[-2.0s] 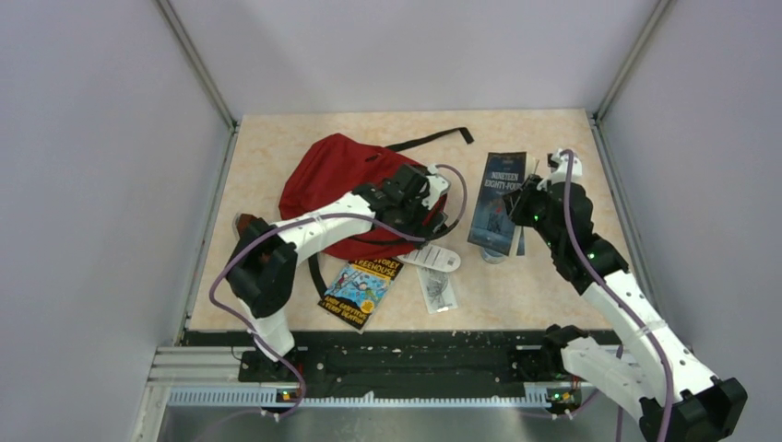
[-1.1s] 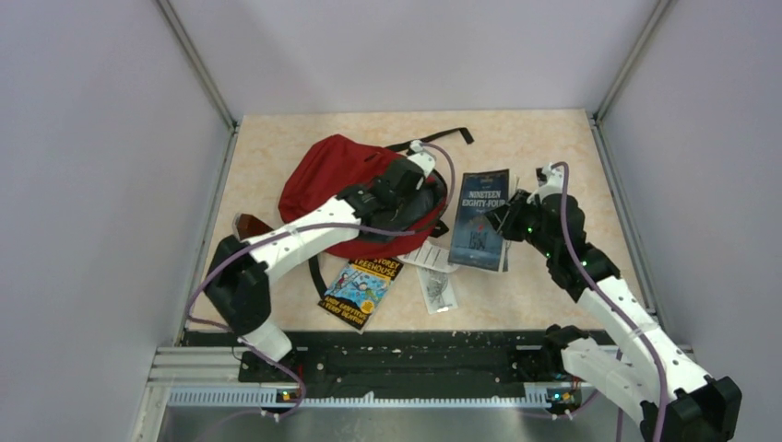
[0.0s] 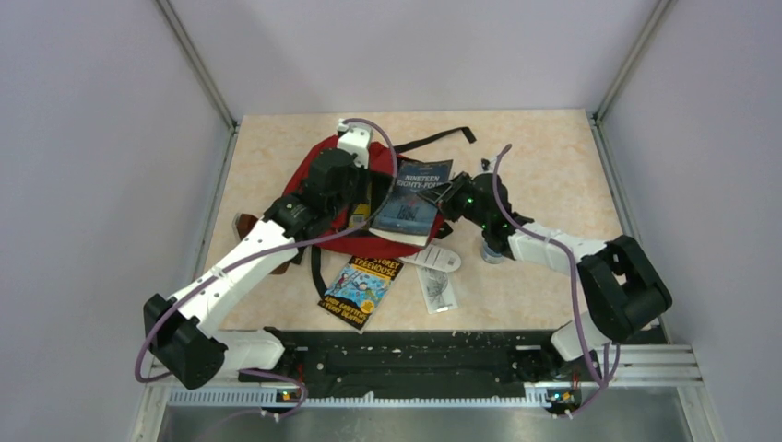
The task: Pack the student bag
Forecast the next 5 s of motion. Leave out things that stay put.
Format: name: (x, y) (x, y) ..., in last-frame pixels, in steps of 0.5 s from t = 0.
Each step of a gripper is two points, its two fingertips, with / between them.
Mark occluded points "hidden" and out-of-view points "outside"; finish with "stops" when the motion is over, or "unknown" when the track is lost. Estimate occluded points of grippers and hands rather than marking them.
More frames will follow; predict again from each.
dark blue Nineteen Eighty-Four book: (412, 203) (398, 212) (382, 195) (368, 199) (368, 199) (360, 199) hidden hidden hidden hidden hidden
robot's left gripper: (366, 177)/(366, 177) (367, 177)/(367, 177) (371, 178)/(371, 178) (372, 179)/(372, 179) (372, 179)/(372, 179) (372, 179)/(372, 179) (375, 182)/(375, 182) (366, 188)/(398, 197) (333, 266)/(364, 262) (323, 274)/(353, 266) (333, 274)/(358, 266)
robot's right gripper: (419, 194)/(421, 197) (403, 214)/(405, 216) (386, 179)/(388, 181) (360, 183)/(366, 188) (372, 187)/(392, 196) (373, 193)/(377, 195) (365, 198)/(373, 198) (405, 226)/(428, 223) (404, 270)/(425, 265) (389, 272)/(410, 269) (380, 269)/(395, 266)

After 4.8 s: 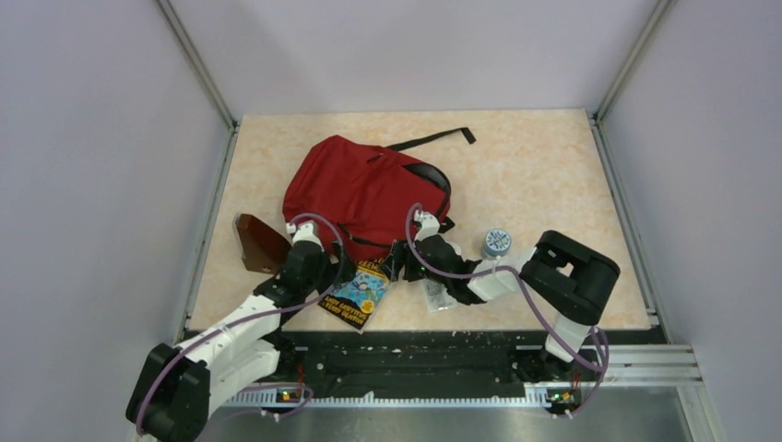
colourful Treehouse book: (360, 288) (356, 295) (374, 298) (394, 291) (392, 286) (380, 283) (380, 270) (396, 253) (482, 195) (510, 182) (511, 183)
robot's left gripper: (327, 275)/(355, 267) (341, 273)/(355, 269) (335, 275)/(359, 268) (356, 268)/(374, 273) (384, 271)/(390, 283) (381, 274)/(383, 277) (380, 266)/(381, 269) (374, 238)/(384, 258) (392, 228)/(416, 240) (423, 196)/(452, 208) (413, 191)/(441, 204)
robot's right gripper: (381, 267)/(400, 263) (383, 270)/(390, 269) (393, 271)/(394, 271) (423, 260)/(423, 259) (412, 261)/(412, 261) (414, 244)/(437, 226) (391, 286)/(401, 263) (401, 260)/(402, 258) (484, 191)/(488, 191) (507, 194)/(510, 194) (510, 196)/(513, 196)

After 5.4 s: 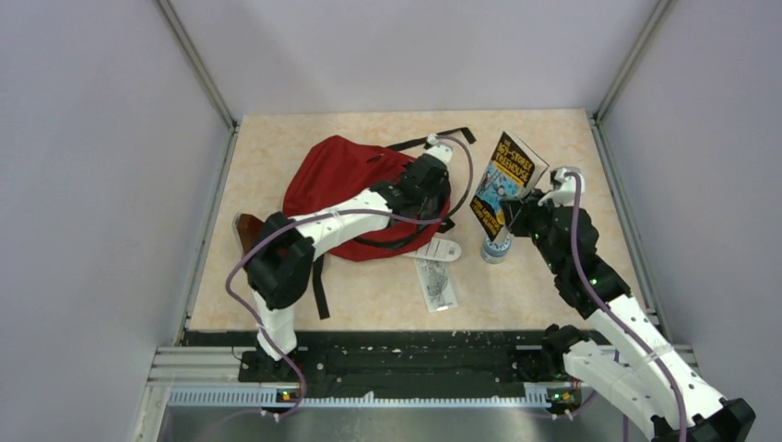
colourful Treehouse book: (507, 187) (455, 203) (423, 212) (400, 217) (381, 210) hidden hidden hidden hidden hidden hidden
white oval case: (429, 250) (430, 252) (424, 262) (420, 269) stops
clear plastic packet: (436, 286) (438, 287) (444, 290) (449, 290) stops
robot's left gripper: (414, 187)/(414, 187) (370, 156)/(370, 156) (365, 167)/(365, 167) (372, 171)/(372, 171) (374, 176)/(374, 176) (378, 178)/(378, 178) (378, 178)/(378, 178) (378, 178)/(378, 178) (385, 184)/(385, 184) (375, 206)/(406, 217) (314, 238)/(343, 231)
robot's right gripper: (503, 200)/(506, 200) (454, 213)/(456, 214) (406, 215)/(408, 216) (396, 244)/(398, 245) (374, 214)/(375, 215) (353, 203)/(355, 204) (351, 209)/(373, 211) (358, 209)/(367, 209) (367, 221)/(383, 220) (416, 221)/(444, 219) (443, 224)/(474, 222)

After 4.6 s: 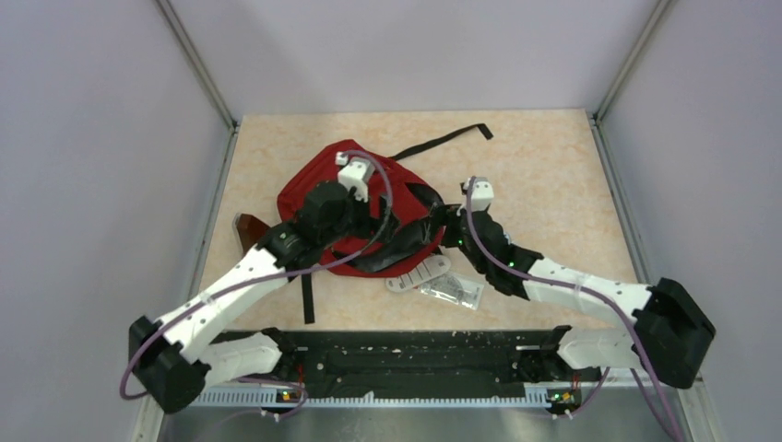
robot's left gripper: (367, 211)/(398, 220) (314, 241)/(341, 234) (311, 240)/(327, 234) (325, 237)/(325, 237) (343, 244)/(343, 244) (360, 255)/(360, 255) (379, 263)/(379, 263) (408, 260)/(409, 261) (366, 250)/(394, 248) (338, 268)/(364, 258) (341, 262)/(365, 250)
robot's right gripper: (421, 219)/(450, 217) (444, 225)/(474, 223) (439, 229)/(468, 227) (439, 235)/(467, 232) (430, 240)/(458, 237) (423, 258)/(430, 257) (414, 259)/(414, 259) (415, 258)/(416, 258) (416, 246)/(439, 240) (397, 270)/(409, 257) (393, 275)/(395, 272)

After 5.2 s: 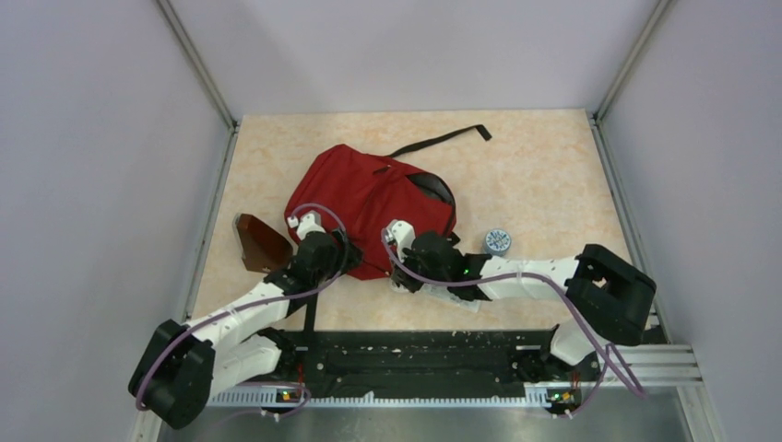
red backpack: (370, 211) (370, 211) (370, 211) (370, 211) (368, 209) (366, 202) stops
robot's left gripper: (343, 262)/(361, 252) (346, 258)/(359, 252) (348, 255)/(357, 251) (347, 255)/(356, 251) (350, 250)/(350, 250) (339, 221)/(339, 221) (329, 212)/(349, 207) (360, 251)/(382, 242) (376, 262)/(397, 251) (372, 268)/(394, 255) (379, 253)/(380, 253)
robot's right gripper: (392, 278)/(392, 278) (402, 292)/(412, 280) (382, 286)/(402, 276) (381, 273)/(393, 268) (391, 273)/(391, 273) (412, 266)/(412, 266) (410, 257)/(410, 257) (400, 262)/(400, 262) stops

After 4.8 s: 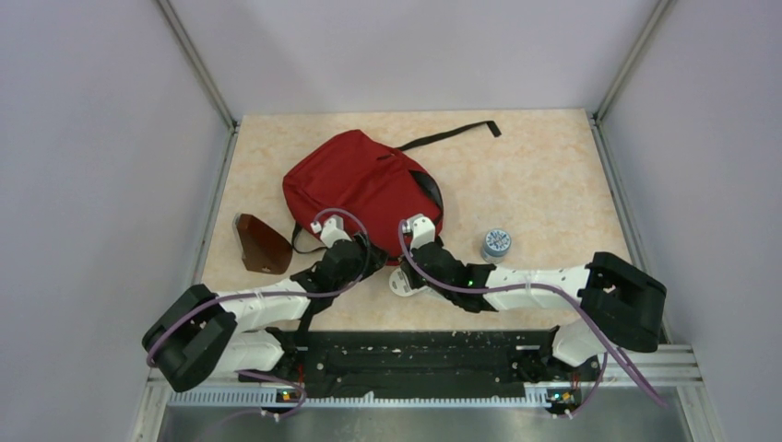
red backpack: (363, 197) (360, 199) (357, 204) (357, 205) (357, 205) (356, 206) (353, 214) (349, 220) (349, 221) (349, 221) (355, 223)
robot's left gripper: (374, 260)/(386, 252) (374, 251)/(374, 251) (351, 257)/(351, 257) (354, 240)/(377, 242) (405, 215)/(429, 225) (421, 226)/(424, 228) (411, 241)/(411, 241) (393, 265)/(393, 265) (377, 273)/(395, 281) (351, 286)/(374, 281) (333, 299)/(353, 289)
robot's right gripper: (402, 266)/(402, 266) (418, 252)/(418, 252) (439, 210)/(439, 210) (430, 210)/(430, 210) (434, 215)/(434, 215) (437, 215)/(437, 215) (430, 208)/(430, 208) (420, 185)/(420, 185) (405, 220)/(420, 210) (407, 232)/(419, 225) (424, 243)/(424, 243)

